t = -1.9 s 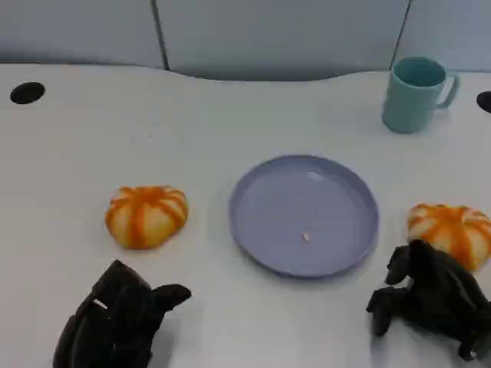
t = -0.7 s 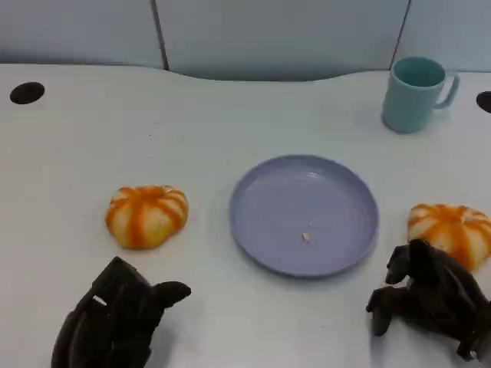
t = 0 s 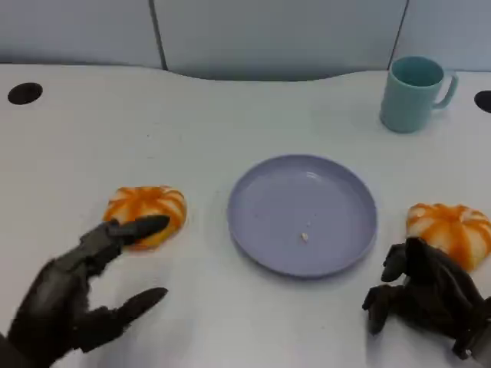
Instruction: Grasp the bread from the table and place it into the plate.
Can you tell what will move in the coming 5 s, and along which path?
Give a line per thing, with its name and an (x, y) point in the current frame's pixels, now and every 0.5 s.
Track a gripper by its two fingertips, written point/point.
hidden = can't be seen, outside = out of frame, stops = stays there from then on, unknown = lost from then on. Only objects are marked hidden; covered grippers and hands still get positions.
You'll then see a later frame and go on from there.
orange-striped round bread: (147, 217) (147, 217) (147, 217) (147, 217) (147, 217) (147, 217) (148, 217) (150, 213) (153, 203) (165, 178) (217, 137)
left gripper: (166, 291)/(168, 220) (173, 297)/(173, 183) (154, 282)/(169, 170) (150, 287)/(173, 179) (144, 242)/(166, 168) (144, 238)/(171, 179) (146, 238)/(169, 191) (148, 233)/(170, 188) (151, 230)/(168, 185) (162, 210)/(176, 166) (213, 173)/(229, 126)

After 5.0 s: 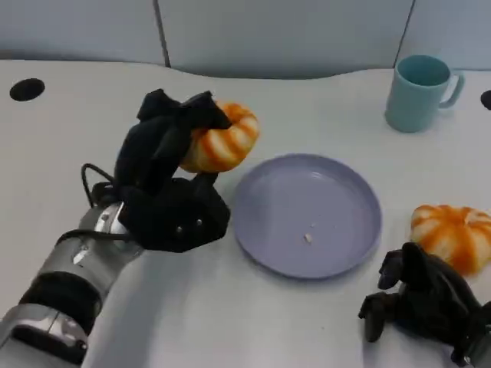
orange-striped round bread: (217, 137) (279, 146) (306, 177) (306, 192) (304, 196) (292, 229) (288, 235) stops
left gripper: (213, 173)/(229, 126) (265, 180)/(295, 136) (288, 205)/(324, 168) (288, 218)/(325, 185) (287, 221)/(323, 189) (284, 227)/(315, 163) (288, 222)/(309, 141) (279, 212)/(290, 126) (230, 206)/(215, 166) (201, 259)/(161, 253) (187, 284)/(153, 282)

